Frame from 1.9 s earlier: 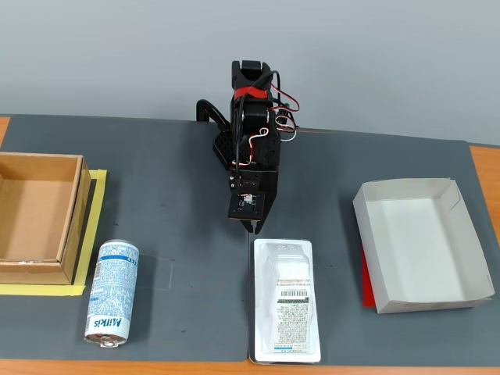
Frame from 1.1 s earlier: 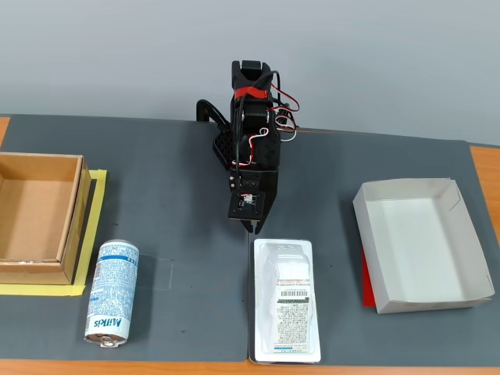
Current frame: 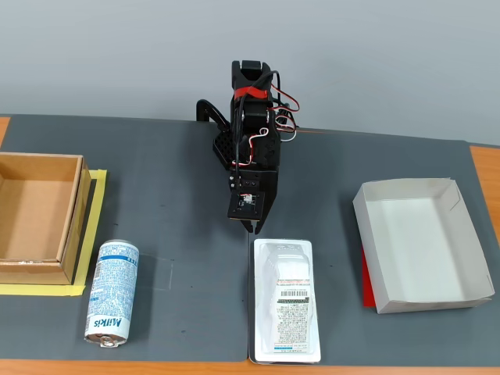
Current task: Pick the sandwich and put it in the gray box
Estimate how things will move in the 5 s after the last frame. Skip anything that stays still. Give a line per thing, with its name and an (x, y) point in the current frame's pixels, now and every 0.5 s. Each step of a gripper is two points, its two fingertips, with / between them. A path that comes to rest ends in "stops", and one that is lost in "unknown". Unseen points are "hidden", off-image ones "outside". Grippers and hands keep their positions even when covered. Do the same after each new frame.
sandwich in white plastic packaging: (287, 301) (287, 301) (287, 301) (287, 301) (287, 301) (287, 301) (287, 301) (287, 301) (286, 301) (290, 301) (297, 302)
gripper: (255, 234)/(254, 234) (264, 228)/(264, 228) (286, 226)/(286, 226) (297, 247)/(297, 247) (303, 264)/(303, 264) (305, 262)/(272, 268) (319, 254)/(278, 266) (318, 265)/(278, 277) (309, 278)/(270, 288) (300, 281)/(263, 289) (300, 283)/(290, 285)

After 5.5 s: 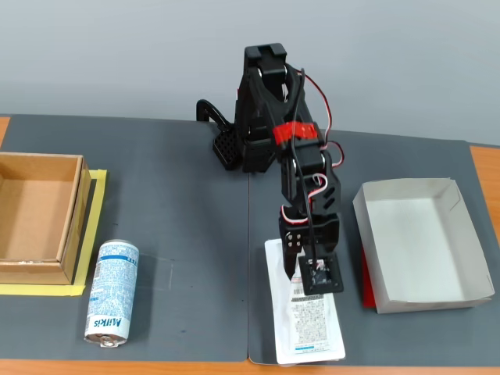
sandwich in white plastic packaging: (305, 302) (353, 278) (406, 249) (435, 240) (444, 247) (448, 251) (449, 253) (435, 250) (430, 247) stops
gripper: (308, 280)/(299, 282) (339, 254)/(330, 257) (402, 215)/(395, 221) (442, 199)/(437, 206) (457, 216)/(453, 223) (450, 227)/(446, 234) (456, 228)/(452, 234) (448, 228)/(437, 244) (446, 227)/(435, 244) (417, 238)/(414, 241) (349, 248)/(348, 248)

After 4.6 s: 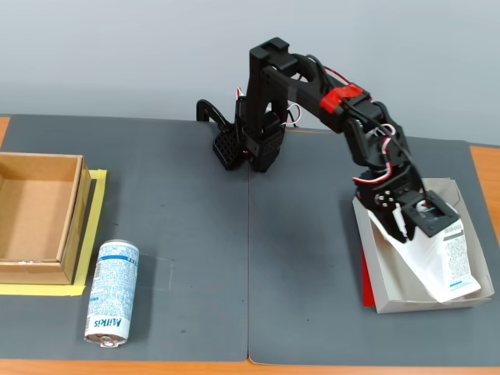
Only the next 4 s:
gripper: (407, 240)/(406, 241) (329, 247)/(329, 247) (262, 232)/(262, 232) (257, 232)/(257, 232) (256, 235)/(256, 235) stops

